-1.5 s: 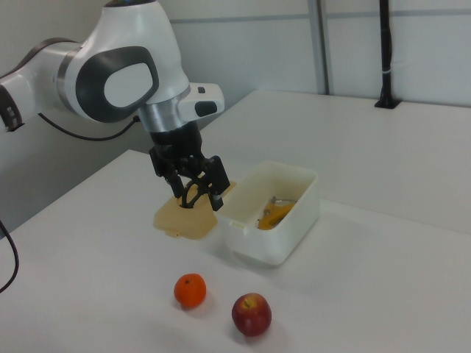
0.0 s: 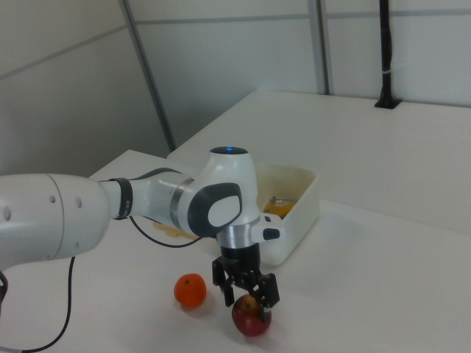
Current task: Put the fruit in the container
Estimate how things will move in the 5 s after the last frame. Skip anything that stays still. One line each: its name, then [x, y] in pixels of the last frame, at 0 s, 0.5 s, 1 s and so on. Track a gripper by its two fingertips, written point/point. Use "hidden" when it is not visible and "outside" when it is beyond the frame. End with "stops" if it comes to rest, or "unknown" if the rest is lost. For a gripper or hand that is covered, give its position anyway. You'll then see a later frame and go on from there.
red apple: [252, 315] [255, 276] [258, 234] [262, 188] [262, 220] [262, 227] stops
orange: [190, 290] [190, 290] [190, 290] [190, 290] [190, 290] [190, 290] [199, 266] [210, 234] [221, 203] [229, 205] [235, 217]
gripper: [265, 321]/[233, 307] [270, 312]/[242, 300] [264, 227]/[235, 221] [272, 193]/[247, 186] [252, 216]/[225, 207] [204, 265]/[174, 259] [202, 299]/[172, 293] [208, 269]/[183, 264] [228, 210]/[204, 206] [251, 206]/[226, 200] [240, 214]/[217, 204]

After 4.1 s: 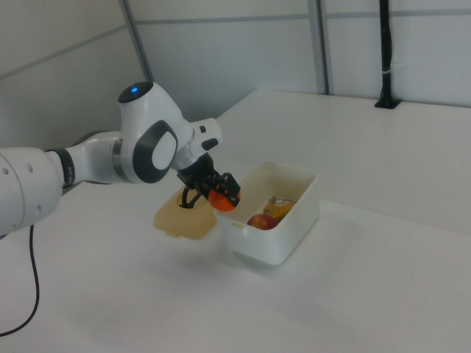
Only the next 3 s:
orange: [224, 196] [230, 208] [236, 219] [241, 228] stops
gripper: [236, 203]/[213, 198] [251, 205]/[226, 197] [232, 216]/[210, 206] [203, 214]/[180, 201] [202, 212]/[176, 199] stops

